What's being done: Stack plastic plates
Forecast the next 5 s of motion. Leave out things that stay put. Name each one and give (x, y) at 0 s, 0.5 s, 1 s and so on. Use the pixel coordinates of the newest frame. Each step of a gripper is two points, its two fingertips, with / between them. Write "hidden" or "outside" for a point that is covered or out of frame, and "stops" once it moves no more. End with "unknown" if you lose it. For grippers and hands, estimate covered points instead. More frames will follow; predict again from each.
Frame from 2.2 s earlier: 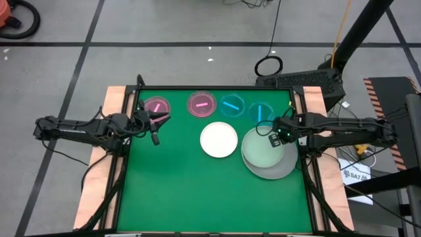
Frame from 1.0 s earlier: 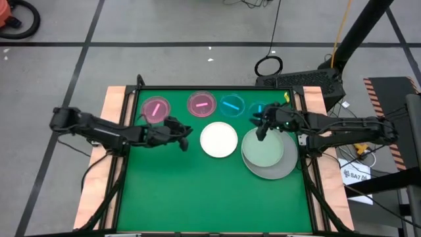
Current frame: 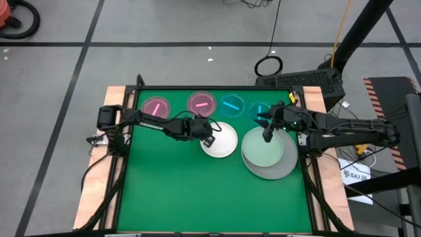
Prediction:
robot's right gripper: (255, 120)/(257, 115) (255, 120)/(257, 115) (255, 120)/(257, 115) (255, 120)/(257, 115) (255, 120)/(257, 115) (255, 120)/(257, 115) (255, 120)/(257, 115) (255, 120)/(258, 116) (247, 124)/(250, 120) (232, 132)/(234, 127) (226, 132)/(229, 126)

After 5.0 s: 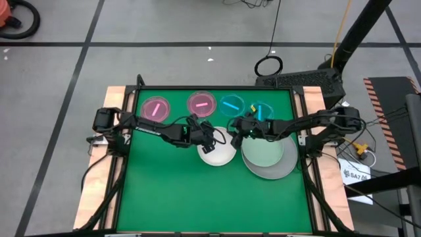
white plate: (216, 146) (218, 147) (217, 147) (224, 150) (253, 155) (261, 149) (262, 144) (262, 146) (262, 147) (263, 147) (266, 148)
robot's left gripper: (209, 129)/(209, 129) (212, 129)/(212, 129) (210, 124)/(212, 128) (202, 111)/(205, 118) (190, 119)/(193, 127) (188, 120)/(191, 128) (188, 120)/(191, 128) (188, 120)/(191, 128) (187, 114)/(190, 121) (181, 98)/(185, 105) (176, 94)/(180, 100)
robot's right gripper: (226, 132)/(229, 126) (224, 131)/(225, 129) (224, 131)/(224, 131) (228, 134)/(228, 134) (257, 138)/(257, 138) (267, 133)/(267, 133) (272, 131)/(273, 131) (271, 131)/(274, 129) (255, 128)/(256, 127) (262, 145)/(262, 145) (262, 141)/(263, 141)

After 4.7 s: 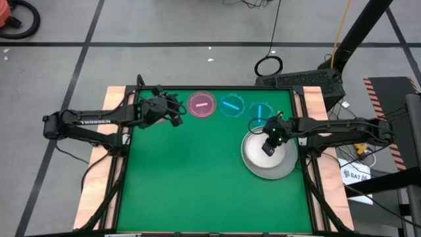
robot's left gripper: (179, 94)/(183, 101) (176, 96)/(180, 102) (188, 111)/(190, 118) (197, 111)/(198, 118) (198, 108)/(200, 114) (184, 95)/(189, 98) (185, 99)/(189, 101) (186, 99)/(191, 102) (188, 99)/(192, 102) stops
robot's right gripper: (265, 146)/(265, 146) (255, 130)/(255, 130) (243, 110)/(243, 109) (246, 101)/(246, 101) stops

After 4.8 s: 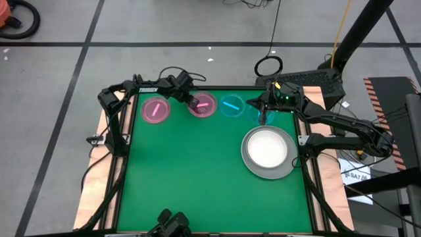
translucent pink plate: (202, 104) (201, 106) (200, 109) (201, 114) stops
robot's left gripper: (189, 100)/(192, 101) (190, 100)/(191, 100) (192, 98)/(192, 98) (193, 102)/(193, 102) (194, 116)/(194, 117) (194, 116)/(194, 116) (192, 116)/(192, 116) (193, 117)/(193, 117) (191, 115)/(191, 115) (187, 113)/(187, 113) (185, 115)/(185, 115)
robot's right gripper: (246, 101)/(246, 101) (246, 101)/(246, 101) (244, 102)/(244, 102) (227, 108)/(227, 108) (223, 111)/(223, 111) (217, 120)/(218, 120) (215, 120)/(219, 119) (213, 119)/(217, 119) (215, 113)/(220, 112) (214, 119)/(218, 118) (213, 117)/(217, 116)

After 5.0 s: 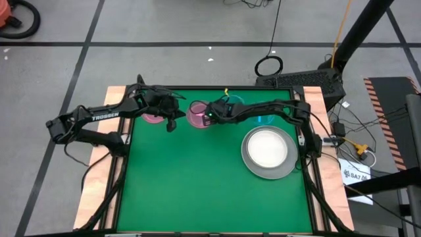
translucent pink plate: (201, 115) (199, 115) (198, 116) (196, 121) (197, 126) (203, 132) (224, 140) (248, 147) (263, 145) stops
robot's left gripper: (185, 115)/(185, 115) (185, 116)/(185, 116) (185, 116)/(185, 116) (185, 116)/(185, 116) (185, 115)/(185, 115) (186, 116)/(186, 116) (188, 113)/(188, 113) (190, 117)/(190, 117) (192, 116)/(192, 116) (192, 113)/(192, 113) (192, 106)/(192, 106)
robot's right gripper: (213, 117)/(217, 116) (210, 118)/(214, 117) (210, 117)/(212, 116) (207, 115)/(207, 115) (206, 117)/(206, 117) (210, 118)/(210, 118) (230, 125)/(230, 125) (256, 135)/(256, 135) (274, 133)/(274, 133) (273, 133)/(275, 132) (258, 119)/(260, 116)

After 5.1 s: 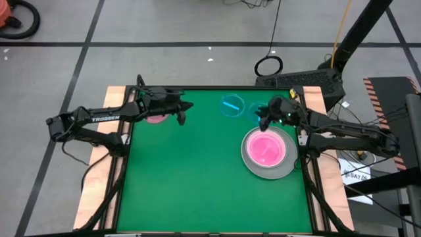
robot's left gripper: (193, 105)/(193, 105) (211, 102)/(211, 102) (218, 100)/(218, 100) (217, 94)/(220, 96) (216, 94)/(221, 97) (211, 93)/(215, 97) (197, 87)/(201, 92) (181, 85)/(185, 90) (170, 86)/(174, 91) (165, 87)/(169, 92) (162, 87)/(166, 92)
robot's right gripper: (255, 112)/(258, 109) (256, 102)/(259, 99) (259, 101)/(262, 98) (259, 101)/(261, 97) (259, 100)/(261, 97) (256, 101)/(259, 98) (238, 108)/(241, 105) (230, 116)/(231, 112) (226, 116)/(227, 112) (225, 114)/(226, 110) (223, 118)/(225, 111)

